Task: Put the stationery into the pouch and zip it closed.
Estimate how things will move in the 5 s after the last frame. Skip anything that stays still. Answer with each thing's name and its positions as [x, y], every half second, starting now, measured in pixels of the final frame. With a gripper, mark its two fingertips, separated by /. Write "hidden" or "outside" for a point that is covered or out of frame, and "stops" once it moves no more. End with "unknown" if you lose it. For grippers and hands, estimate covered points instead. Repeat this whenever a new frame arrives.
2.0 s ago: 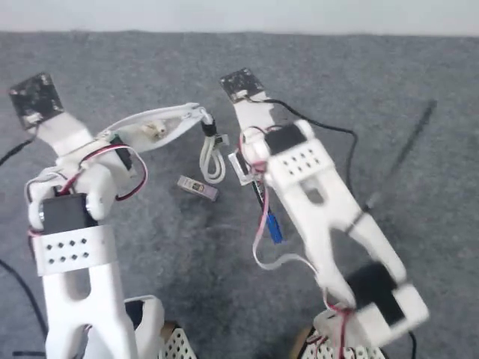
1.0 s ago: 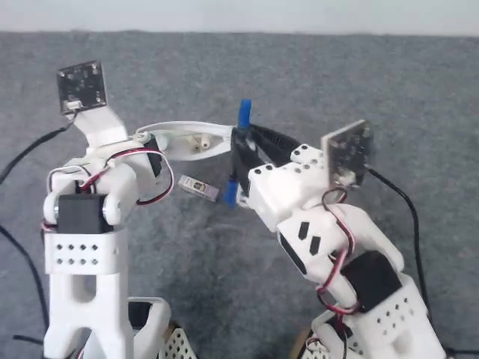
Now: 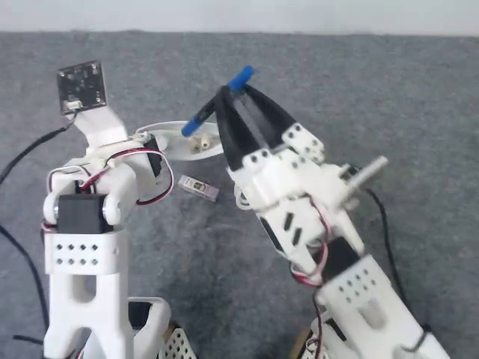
translucent zipper pouch: [189, 142] [189, 142] [189, 140] [188, 137] [183, 139] [152, 140] [103, 141] [91, 140] stops
blue marker pen: [218, 102] [205, 115] [195, 122] [188, 130] [182, 143] hidden hidden hidden hidden hidden hidden
left gripper: [147, 138]/[153, 135] [147, 138]/[153, 135] [146, 138]/[152, 135] [144, 137]/[150, 135] [138, 137]/[144, 135] [107, 138]/[113, 136] [60, 141]/[65, 137] [47, 141]/[52, 138] stops
right gripper: [223, 87]/[242, 85] [207, 99]/[223, 96] [194, 108]/[208, 105] [190, 119]/[206, 111] [200, 135]/[223, 118] [201, 155]/[225, 135] [196, 179]/[218, 157] [190, 196]/[209, 176] [195, 198]/[212, 180] [214, 202]/[230, 184] [228, 203]/[243, 186]

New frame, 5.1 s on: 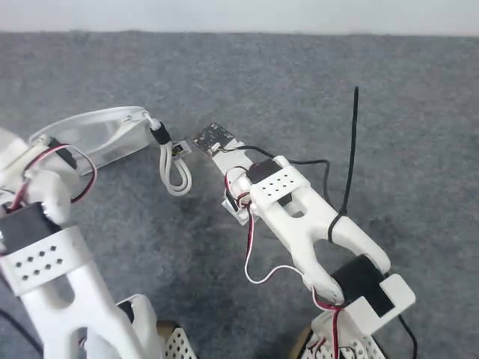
translucent zipper pouch: [90, 139] [90, 139] [92, 140] [118, 136] [159, 130] [182, 135] [187, 136] stops
blue marker pen: hidden hidden hidden hidden [155, 141] [179, 143] [183, 144] [182, 144] hidden hidden hidden
light purple eraser: hidden hidden [242, 209] [241, 194] [238, 169] [247, 151] [231, 126] [203, 123] [193, 130] [196, 138] hidden
left gripper: [46, 141]/[52, 138] [46, 141]/[52, 138] [49, 141]/[54, 138] [75, 137]/[81, 134] [115, 131]/[121, 128] [139, 132]/[145, 130] [144, 132]/[150, 130] stops
right gripper: [231, 203]/[246, 186] [219, 200]/[234, 184] [223, 200]/[234, 190] [226, 188]/[238, 178] [224, 166]/[239, 155] [230, 145]/[252, 137] [212, 114]/[235, 109] [186, 114]/[207, 108] [179, 123]/[192, 111] [171, 129]/[198, 105] [175, 132]/[197, 115]

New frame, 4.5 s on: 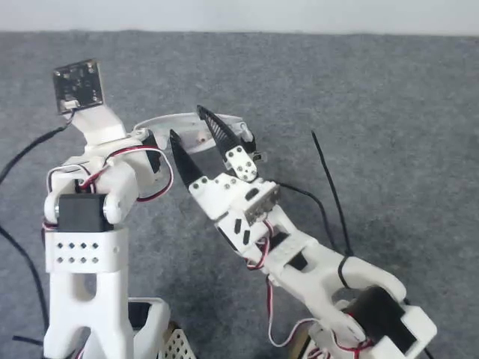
translucent zipper pouch: [189, 134] [191, 136] [192, 139] [188, 141] [177, 141] [152, 142] [147, 143] stops
blue marker pen: hidden hidden hidden hidden [193, 141] [173, 144] [169, 144] stops
light purple eraser: [196, 138] hidden hidden hidden [174, 144] [158, 145] stops
left gripper: [144, 132]/[150, 130] [147, 134]/[153, 132] [149, 136]/[155, 134] [147, 137]/[153, 135] [135, 138]/[141, 136] [111, 138]/[117, 136] [106, 138]/[112, 135] stops
right gripper: [171, 129]/[198, 105] [175, 132]/[197, 115] [180, 135]/[197, 125] [194, 137]/[212, 129] [222, 138]/[250, 123] [210, 144]/[239, 141] [202, 152]/[226, 145] [195, 160]/[212, 145] [201, 152]/[213, 145] [201, 156]/[215, 142] [201, 151]/[213, 144]

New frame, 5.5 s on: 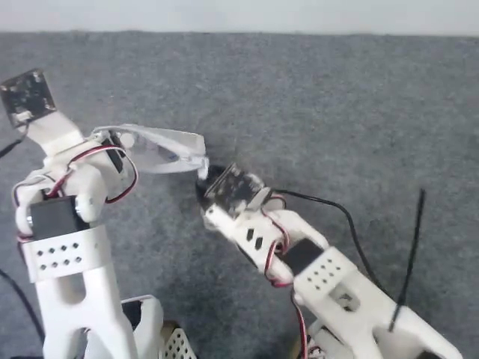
translucent zipper pouch: [151, 150] [177, 146] [208, 150] [231, 164] [245, 169] [252, 162] [254, 159] [256, 160] [258, 156] [260, 150] [259, 142]
blue marker pen: [171, 157] hidden hidden hidden [231, 178] [233, 170] [236, 167] [238, 172] hidden hidden hidden
left gripper: [105, 137]/[114, 133] [142, 136]/[169, 131] [180, 137]/[216, 143] [196, 134]/[238, 149] [168, 133]/[216, 149] [146, 147]/[194, 166] [157, 159]/[203, 185] [178, 165]/[220, 198] [198, 165]/[229, 195] [217, 163]/[235, 188] [231, 161]/[239, 178]
right gripper: [197, 179]/[207, 167] [183, 221]/[192, 207] [179, 233]/[187, 219] [184, 226]/[193, 212] [194, 214]/[206, 200] [210, 197]/[223, 187] [219, 193]/[232, 183] [222, 199]/[235, 187] [228, 196]/[241, 183] [235, 190]/[248, 178] [242, 183]/[255, 170]

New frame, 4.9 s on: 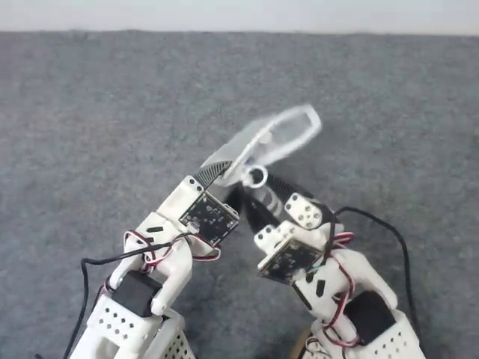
translucent zipper pouch: [261, 145] [250, 131] [247, 127] [246, 127] [247, 129] [250, 133] [267, 138] [300, 144] [302, 147] [293, 148] [286, 159]
blue marker pen: hidden hidden hidden hidden hidden hidden hidden [284, 149] [285, 156] [276, 157] [269, 165]
light purple eraser: hidden hidden hidden hidden hidden hidden hidden [263, 143] [264, 146] [260, 147] [262, 155]
left gripper: [232, 162]/[241, 182] [225, 157]/[232, 165] [224, 156]/[231, 161] [224, 155]/[231, 161] [226, 156]/[232, 162] [227, 157]/[233, 163] [225, 158]/[230, 163] [219, 160]/[222, 162] [214, 157]/[217, 159] [196, 153]/[229, 165] [193, 152]/[228, 164]
right gripper: [241, 186]/[254, 174] [246, 168]/[258, 155] [257, 141]/[270, 130] [264, 131]/[277, 120] [275, 125]/[288, 114] [293, 112]/[305, 104] [325, 102]/[339, 95] [363, 98]/[377, 95] [364, 99]/[377, 96] [347, 97]/[365, 94] [329, 116]/[363, 106]

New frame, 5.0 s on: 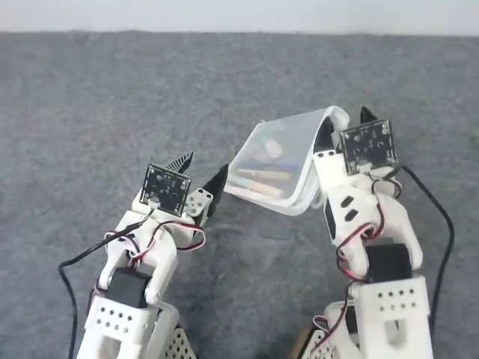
translucent zipper pouch: [286, 159] [297, 177] [308, 194] stops
blue marker pen: [269, 165] [277, 182] [285, 198] stops
light purple eraser: [262, 155] [268, 162] [275, 168] stops
left gripper: [193, 152]/[228, 164] [192, 149]/[216, 157] [191, 146]/[204, 150] [168, 146]/[174, 147] [156, 152]/[159, 152] [154, 156]/[157, 156] [155, 162]/[158, 162] [158, 179]/[161, 178] [163, 211]/[166, 211] [165, 222]/[168, 222] [165, 224]/[168, 224]
right gripper: [329, 116]/[363, 106] [317, 125]/[341, 117] [305, 134]/[318, 128] [302, 137]/[310, 134] [303, 149]/[307, 148] [301, 165]/[306, 164] [300, 189]/[304, 187] [307, 217]/[311, 215] [311, 241]/[315, 240] [311, 246]/[316, 245] [311, 246]/[316, 245]

